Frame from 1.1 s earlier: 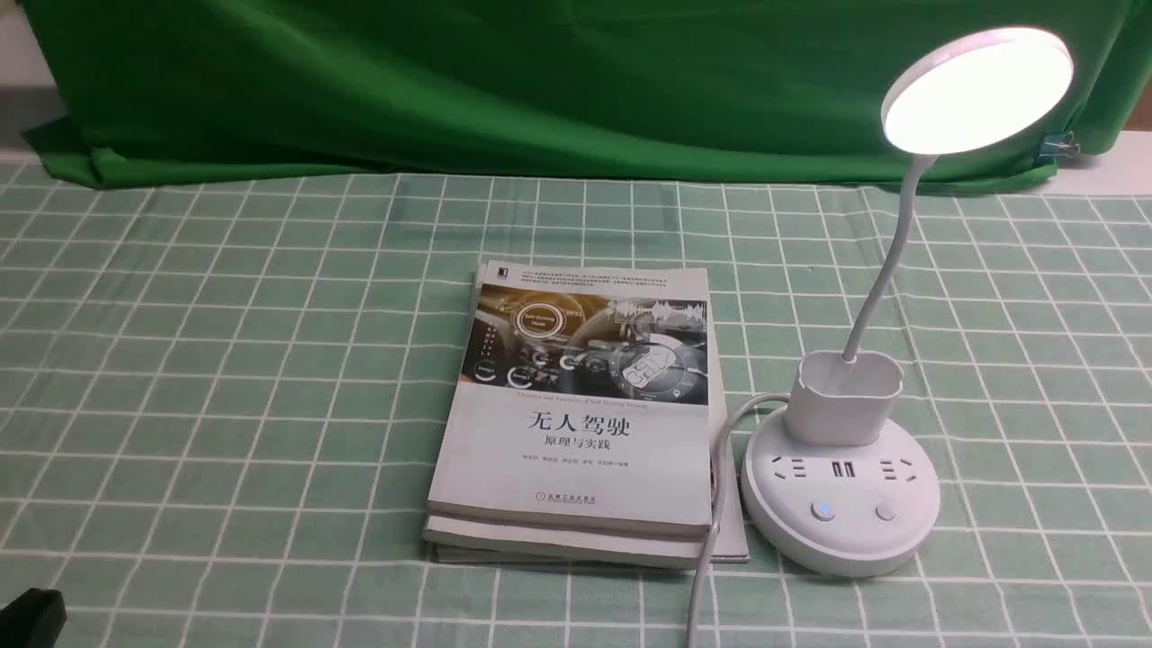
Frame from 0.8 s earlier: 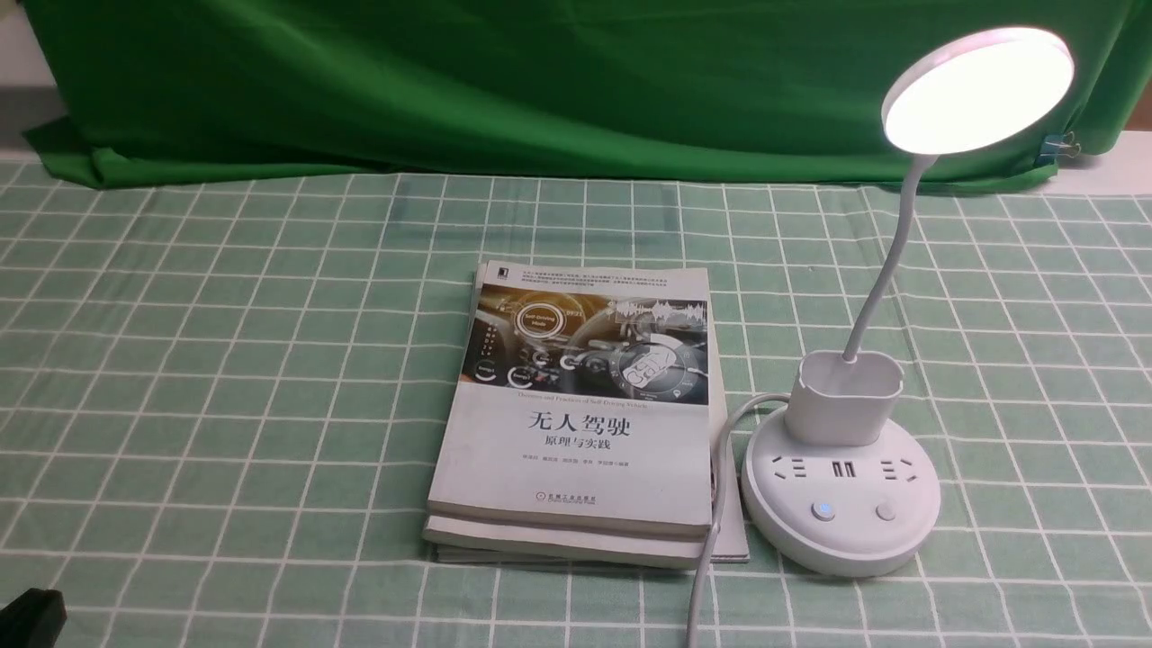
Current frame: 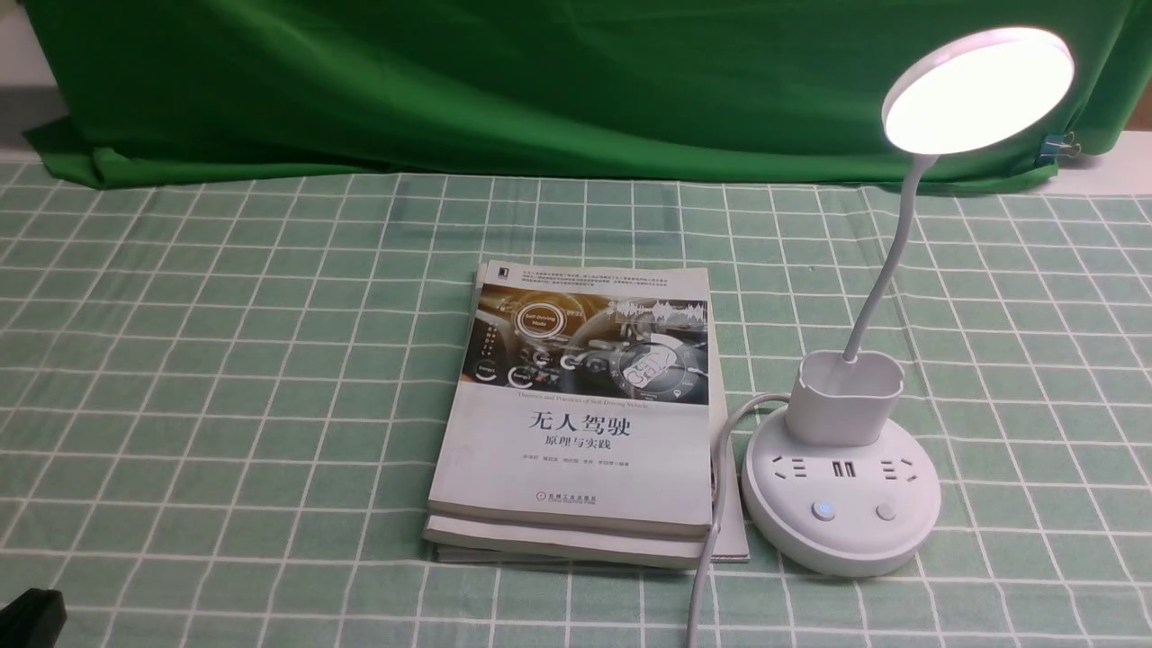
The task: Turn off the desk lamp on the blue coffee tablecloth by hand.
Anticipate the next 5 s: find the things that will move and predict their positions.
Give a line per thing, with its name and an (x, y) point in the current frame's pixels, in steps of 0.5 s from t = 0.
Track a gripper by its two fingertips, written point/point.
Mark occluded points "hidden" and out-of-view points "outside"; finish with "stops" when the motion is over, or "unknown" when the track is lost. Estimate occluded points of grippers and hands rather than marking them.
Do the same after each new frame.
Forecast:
robot's right gripper: outside outside outside (994, 522)/(1000, 521) (916, 499)/(920, 498) (888, 497)/(893, 496) (880, 503)/(885, 502) (887, 481)/(892, 480) (881, 500)/(886, 499) (948, 461)/(953, 460) (1045, 571)/(1052, 570)

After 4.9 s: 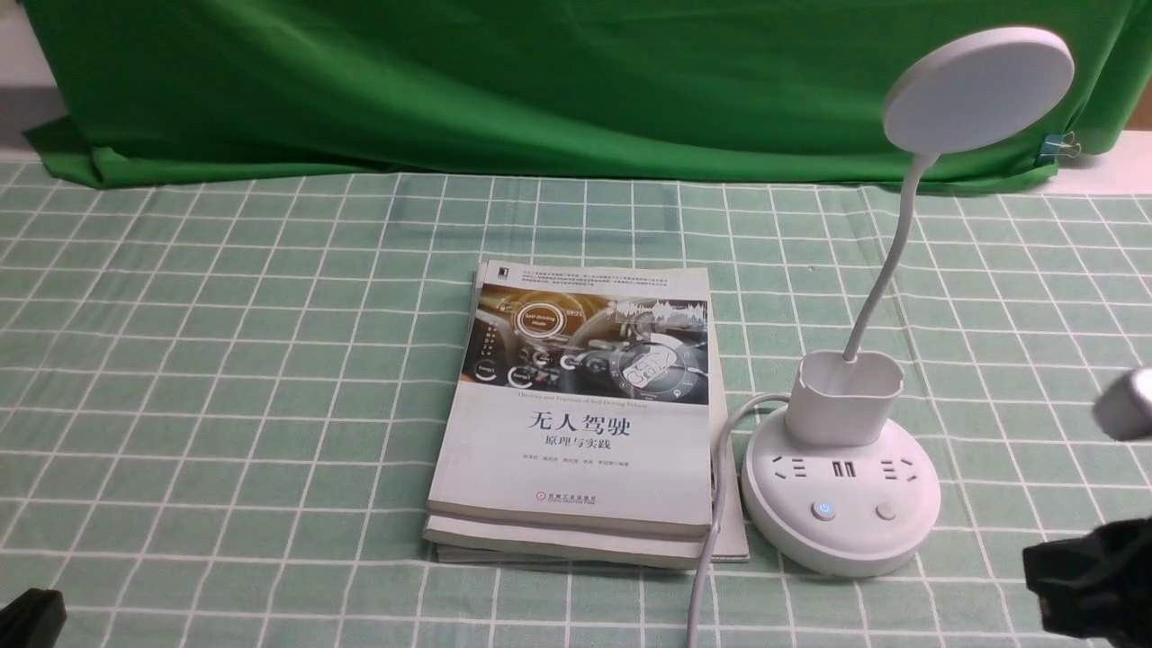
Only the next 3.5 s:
robot's right gripper: (1036, 566)/(1043, 565) (1064, 549)/(1073, 547) outside outside outside outside outside outside

